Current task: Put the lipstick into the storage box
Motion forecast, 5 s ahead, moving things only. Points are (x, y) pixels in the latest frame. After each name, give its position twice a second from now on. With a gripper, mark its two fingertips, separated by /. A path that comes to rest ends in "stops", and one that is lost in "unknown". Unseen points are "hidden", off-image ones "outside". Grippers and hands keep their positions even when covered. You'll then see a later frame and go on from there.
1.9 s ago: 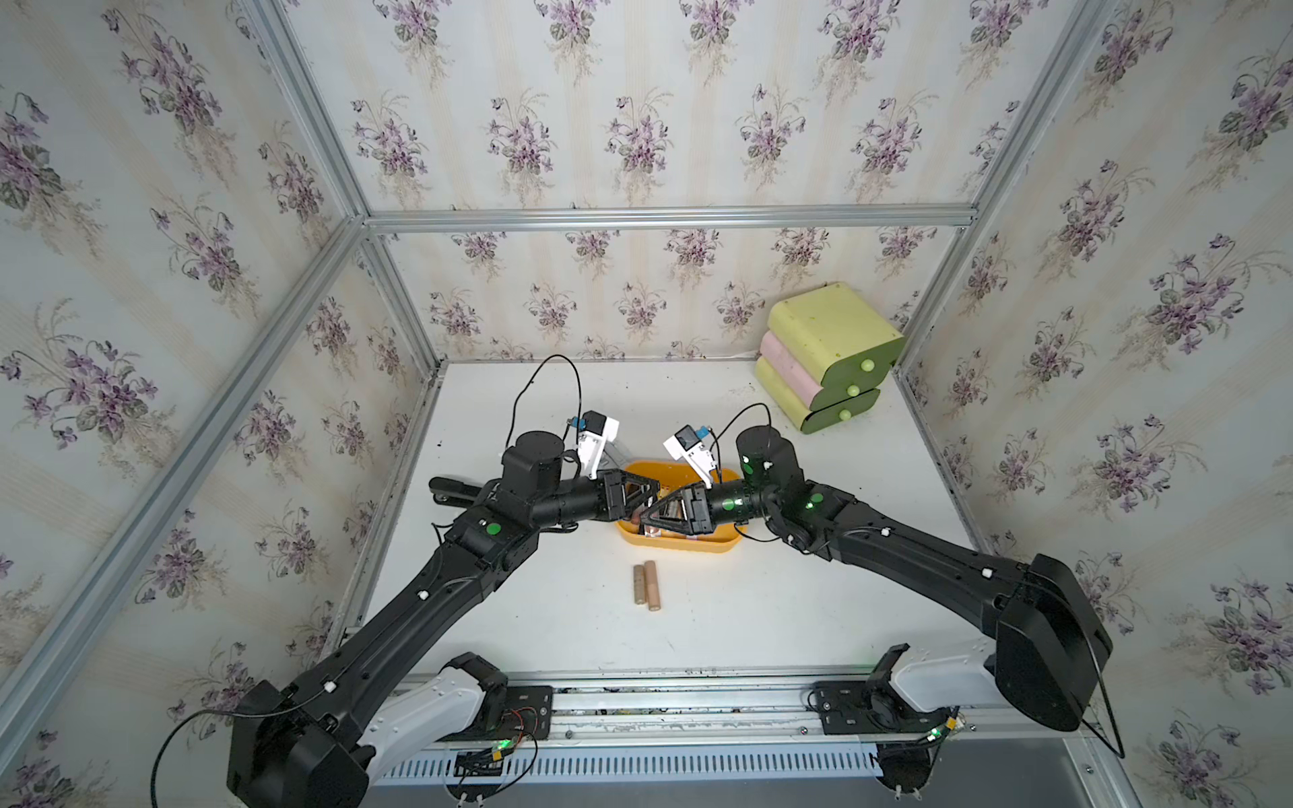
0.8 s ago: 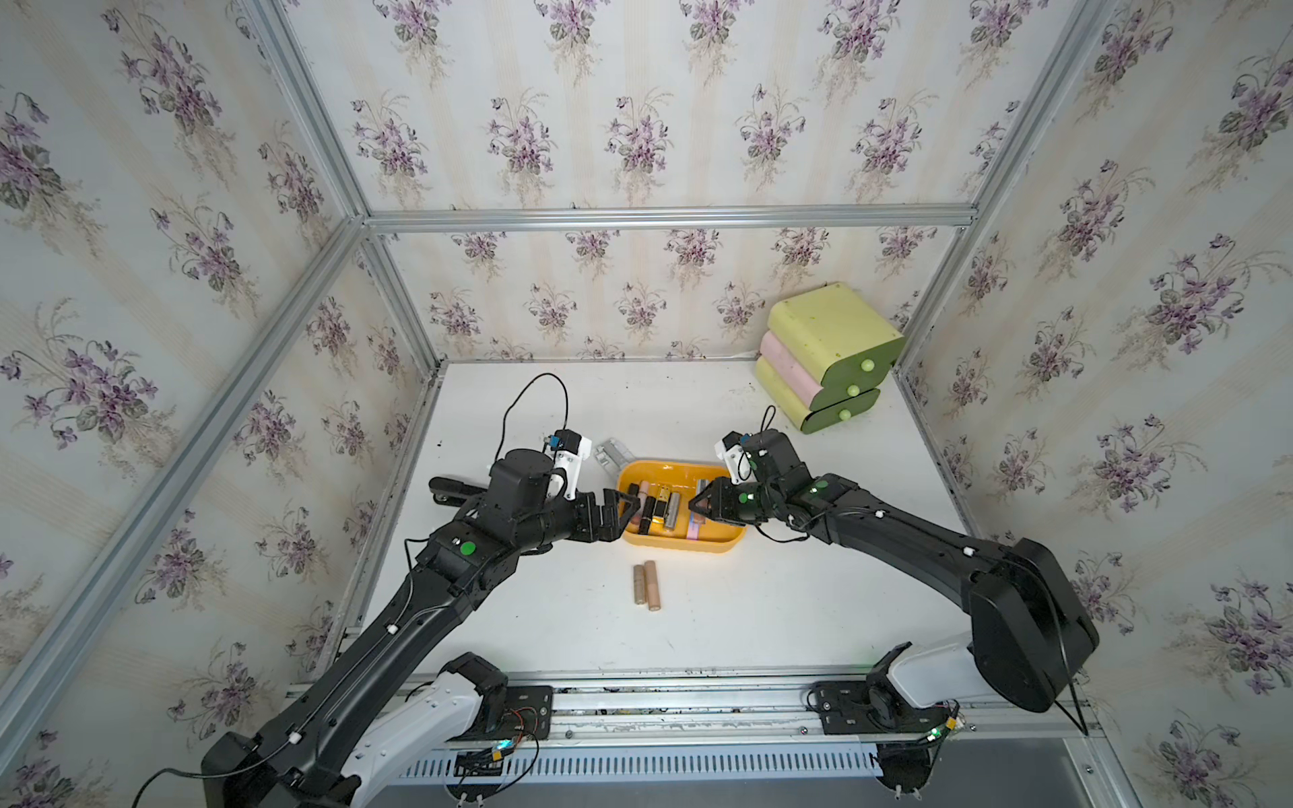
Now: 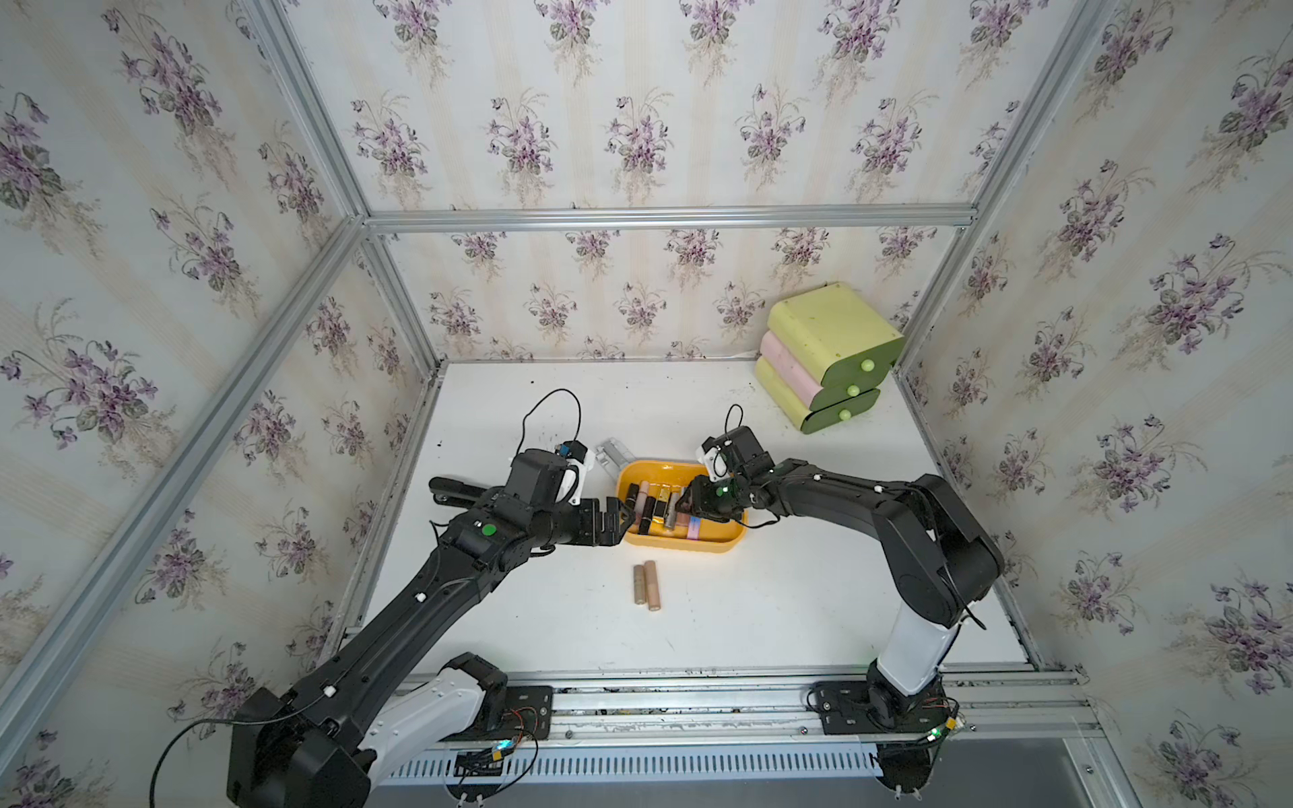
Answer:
brown lipstick: (638, 584) (638, 584) (638, 584) (638, 584) hidden hidden hidden hidden hidden (657, 507) (658, 505)
robot's left gripper: (590, 515)/(634, 516) (586, 527)/(631, 528) (595, 573)/(641, 579) (602, 585)/(639, 592) (616, 584)/(646, 591) (620, 587)/(644, 593) (622, 583)/(643, 590) (625, 586)/(632, 588) (618, 568)/(625, 570) (656, 527)/(661, 530) (665, 517)/(670, 520)
robot's right gripper: (676, 507)/(689, 511) (682, 492)/(699, 497) (685, 457)/(702, 462) (685, 472)/(703, 475) (702, 482)/(720, 484) (706, 486)/(724, 488) (706, 485)/(724, 487) (706, 484)/(725, 486) (697, 483)/(713, 485) (669, 506)/(670, 499) (662, 509)/(663, 502)

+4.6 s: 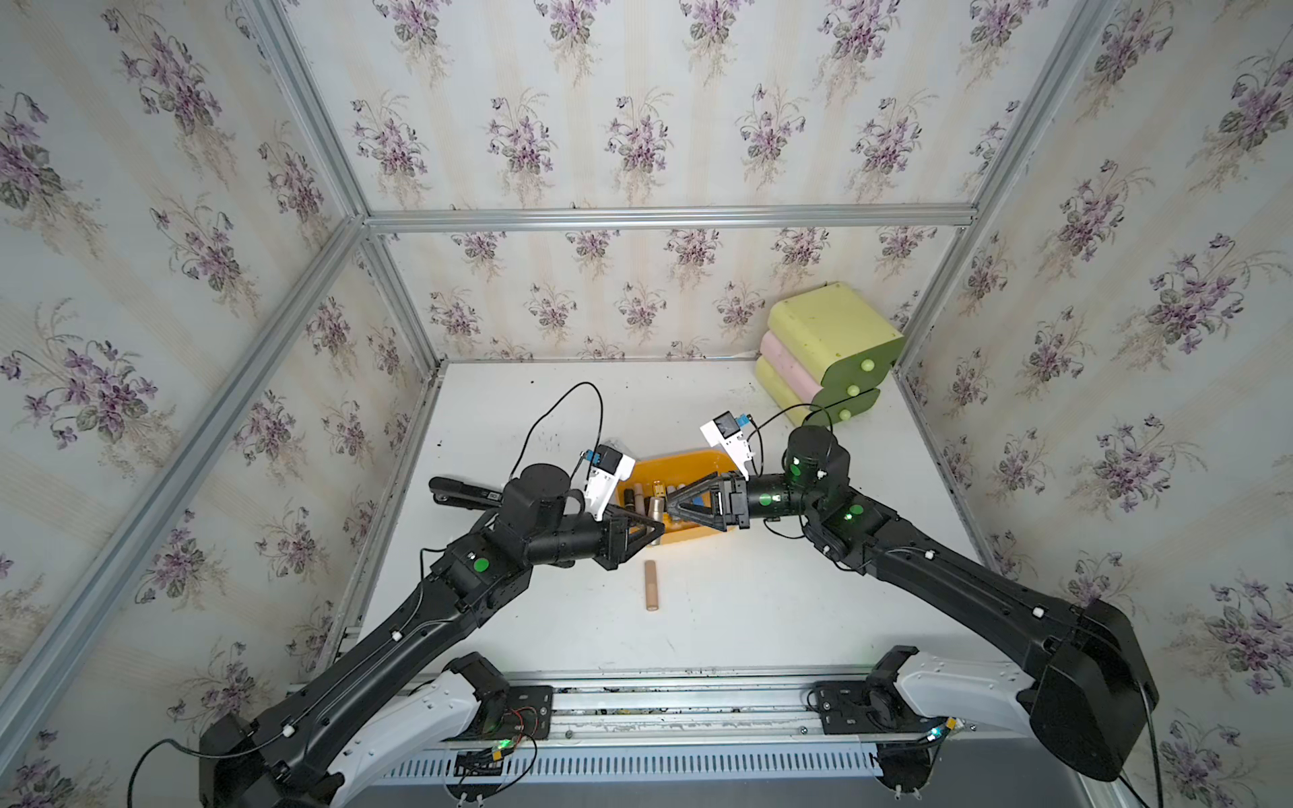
brown lipstick: (657, 507) (658, 504) (660, 502) (661, 501) (667, 489) (693, 483) (706, 494) (711, 499) stops
robot's left gripper: (658, 526)/(663, 528) (665, 517)/(670, 520) (668, 516)/(672, 519) (665, 515)/(676, 522) (630, 494)/(665, 521) (556, 526)/(608, 537) (557, 555)/(609, 563) (566, 567)/(617, 574) (574, 570)/(624, 577) (580, 571)/(629, 578) (587, 569)/(635, 577)
robot's right gripper: (668, 507)/(669, 500) (662, 509)/(663, 503) (657, 507)/(659, 502) (657, 506)/(658, 504) (658, 486)/(662, 484) (685, 466)/(695, 464) (693, 483)/(703, 480) (699, 487)/(709, 484) stops

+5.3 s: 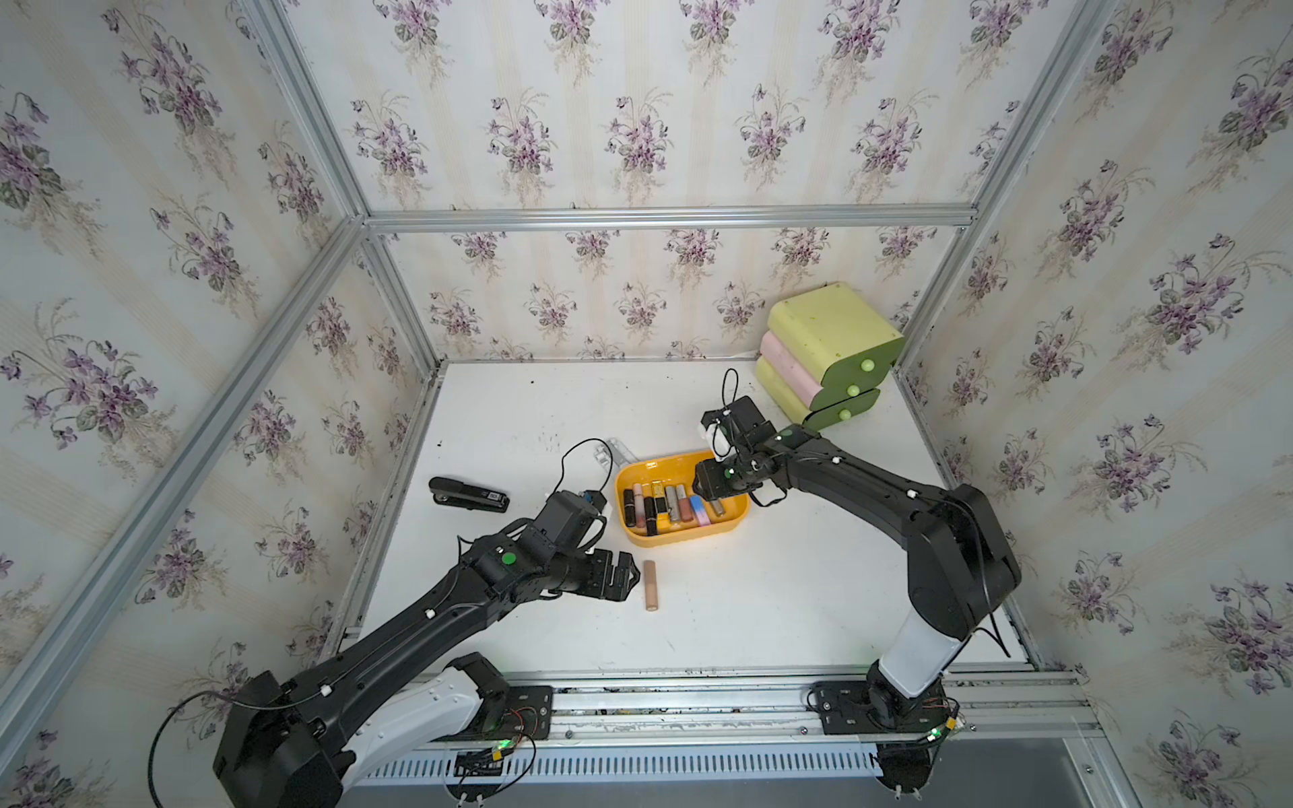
peach lipstick: (651, 584) (651, 584) (651, 584) (651, 585) (649, 586) (641, 586) (617, 591) (590, 587) (577, 578) stops
robot's left gripper: (590, 570)/(638, 578) (604, 579)/(654, 588) (621, 579)/(662, 592) (631, 584)/(661, 596) (641, 586)/(658, 592) (635, 589)/(645, 593) (610, 578)/(622, 581) (595, 582)/(616, 587) (566, 572)/(589, 578) (571, 549)/(594, 552) (565, 577)/(588, 581)
robot's right gripper: (695, 488)/(717, 484) (706, 501)/(730, 498) (715, 509)/(738, 507) (719, 510)/(742, 509) (719, 510)/(741, 508) (717, 508)/(739, 507) (713, 502)/(734, 502) stops

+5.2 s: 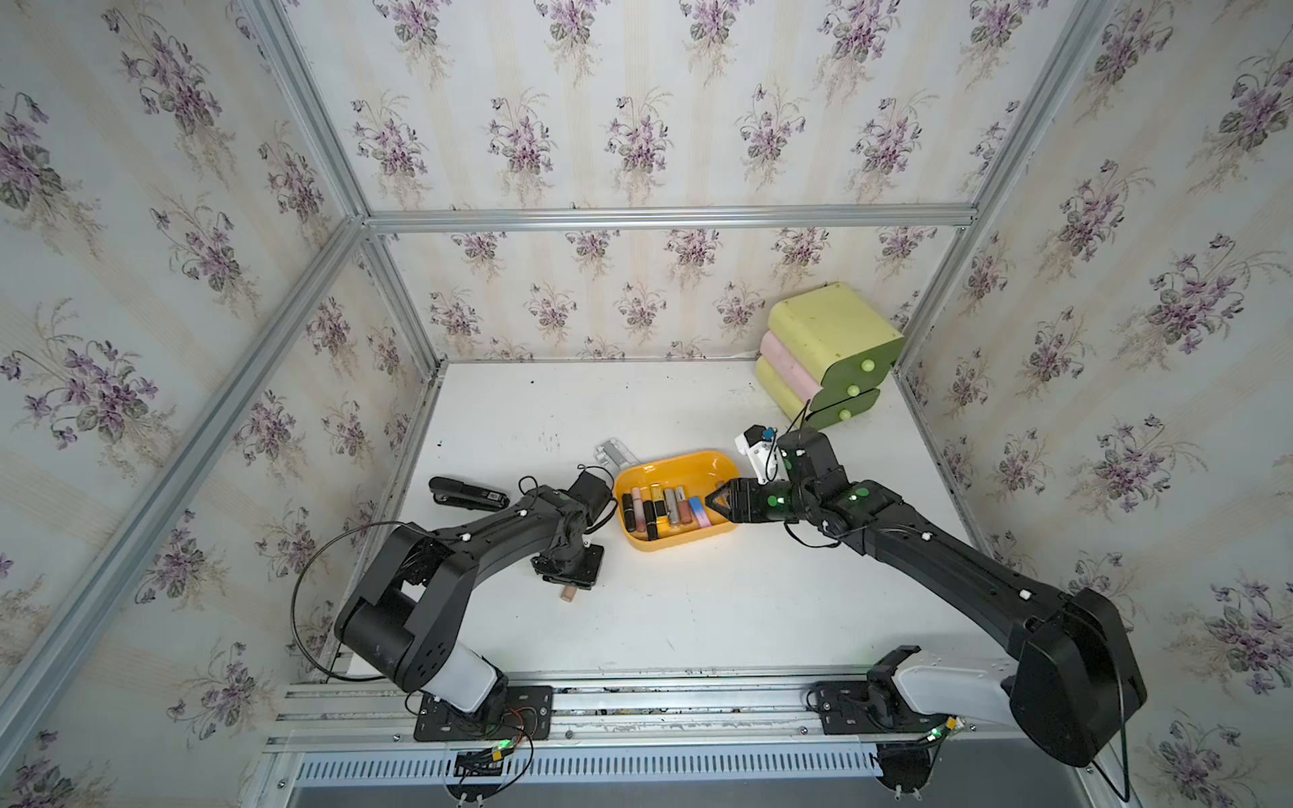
peach lipstick: (576, 578) (576, 572) (614, 515) (655, 491) (663, 486) (663, 485) (673, 477) (695, 467) (707, 480) (711, 489) (711, 498)
robot's left gripper: (568, 581)/(588, 585) (577, 577)/(582, 578) (618, 514)/(623, 514) (660, 495)/(663, 495) (670, 496)/(672, 496) (671, 496)/(674, 497) (643, 477)/(674, 489) (544, 503)/(596, 504) (525, 529)/(579, 527) (522, 540)/(576, 537) (521, 541)/(576, 539)
robot's right gripper: (707, 501)/(728, 500) (708, 498)/(728, 497) (709, 485)/(726, 485) (688, 471)/(697, 470) (663, 475)/(669, 473) (656, 475)/(659, 474) (663, 455)/(667, 455) (686, 448)/(694, 448) (696, 462)/(705, 460) (697, 471)/(706, 468) (698, 480)/(706, 478)

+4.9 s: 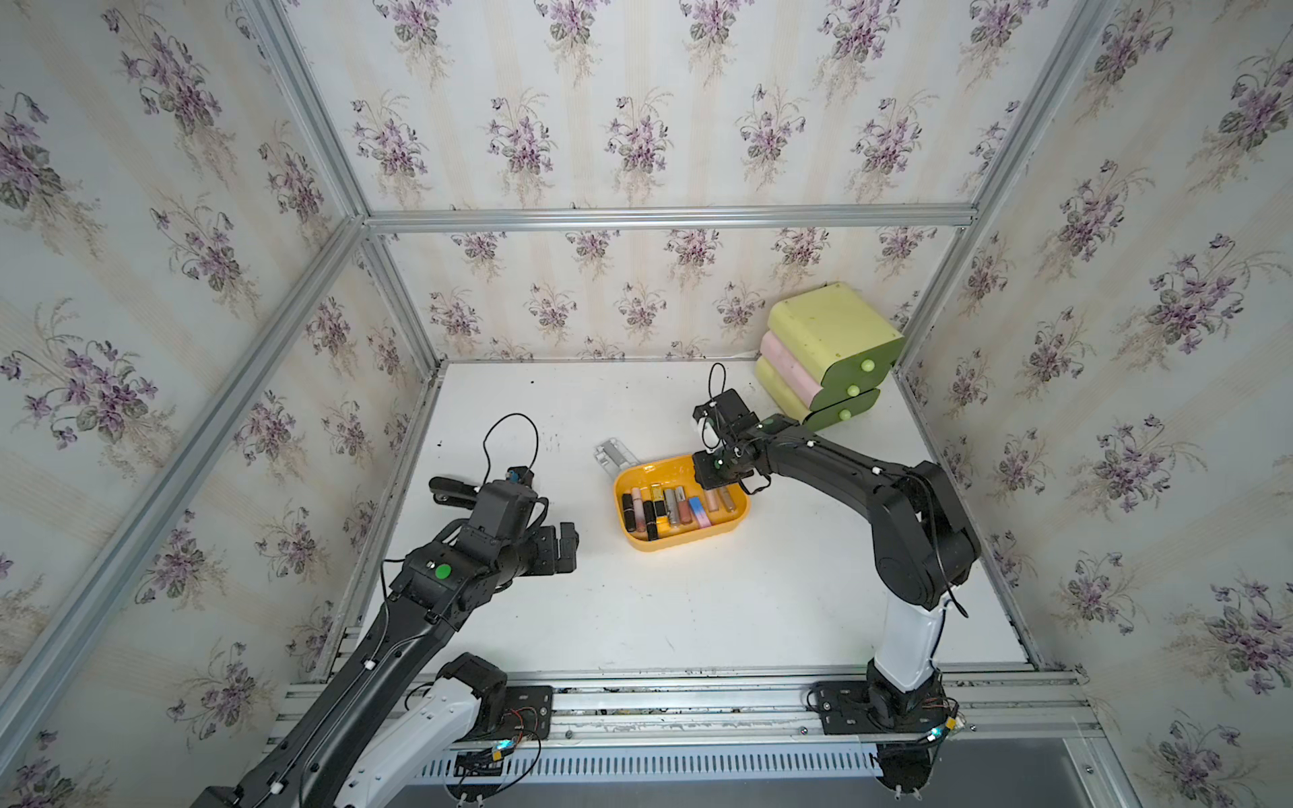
robot's left gripper: (521, 541)/(576, 538) (520, 544)/(575, 542) (521, 547)/(576, 543) (522, 542)/(576, 538) (497, 509)/(553, 504) (475, 493)/(534, 491) (465, 494)/(518, 485) (480, 482)/(530, 480) (484, 463)/(533, 463) stops
robot's right gripper: (698, 477)/(706, 475) (697, 486)/(706, 484) (693, 491)/(709, 487) (690, 465)/(709, 461) (761, 425)/(798, 423) (808, 460)/(861, 458) (810, 468)/(858, 468) (809, 473)/(857, 472) (813, 458)/(862, 457) stops

